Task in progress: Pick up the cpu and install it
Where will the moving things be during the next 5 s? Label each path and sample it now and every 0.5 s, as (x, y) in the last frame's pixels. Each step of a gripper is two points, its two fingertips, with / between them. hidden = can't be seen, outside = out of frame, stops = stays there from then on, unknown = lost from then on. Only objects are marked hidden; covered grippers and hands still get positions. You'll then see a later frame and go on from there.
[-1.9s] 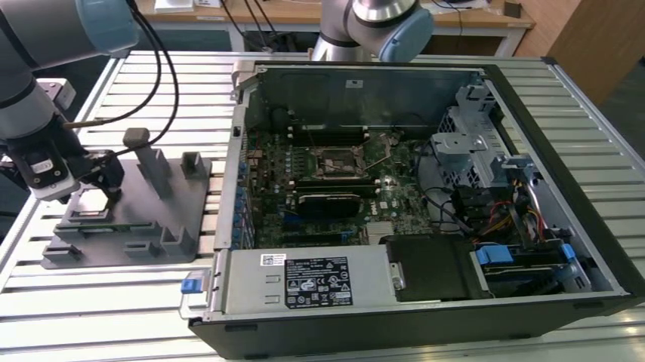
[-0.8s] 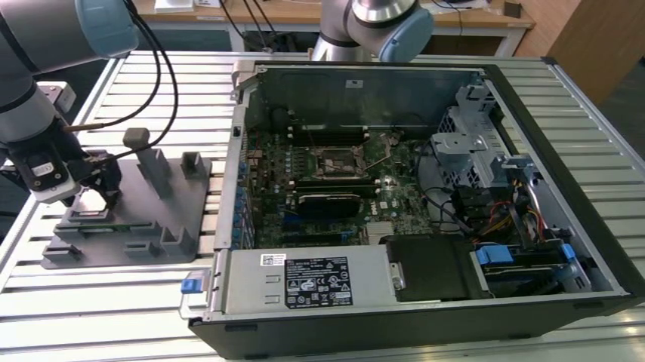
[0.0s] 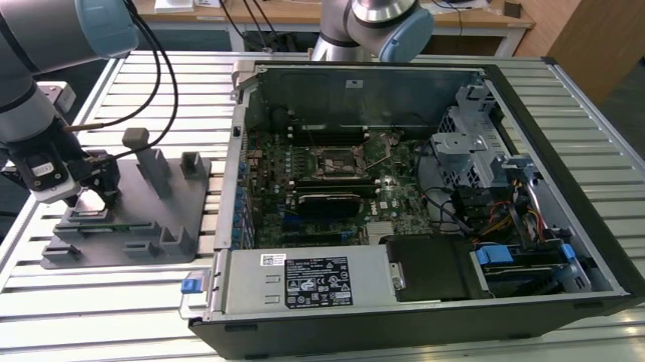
silver square CPU: (91, 202) (91, 202) (91, 202) (91, 202) (91, 202) (89, 199) (86, 197) (84, 194) (82, 192) stops
gripper: (112, 209)/(79, 210) (113, 209)/(80, 210) (113, 209)/(80, 211) (113, 209)/(80, 210) (112, 208)/(79, 210) (111, 208)/(79, 210) (109, 209)/(81, 210) (107, 206)/(79, 208) (103, 202)/(74, 203) stops

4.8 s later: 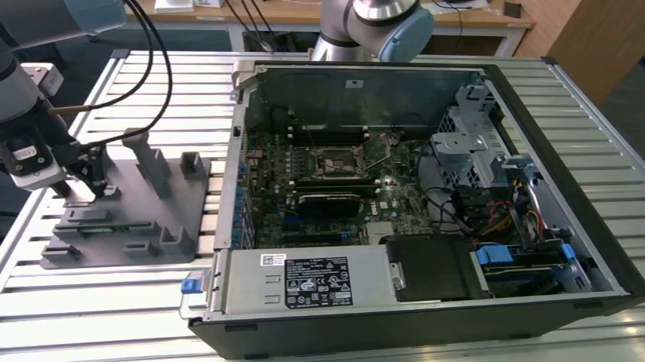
silver square CPU: (81, 190) (78, 188) (76, 185) (74, 183) (72, 181) (71, 179) (69, 177) (67, 176) (66, 175) stops
gripper: (102, 200)/(73, 201) (100, 198)/(71, 199) (98, 195)/(68, 197) (97, 193)/(67, 194) (95, 191)/(65, 193) (94, 190)/(64, 191) (93, 188)/(62, 190) (91, 187)/(61, 188) (90, 185)/(59, 186) stops

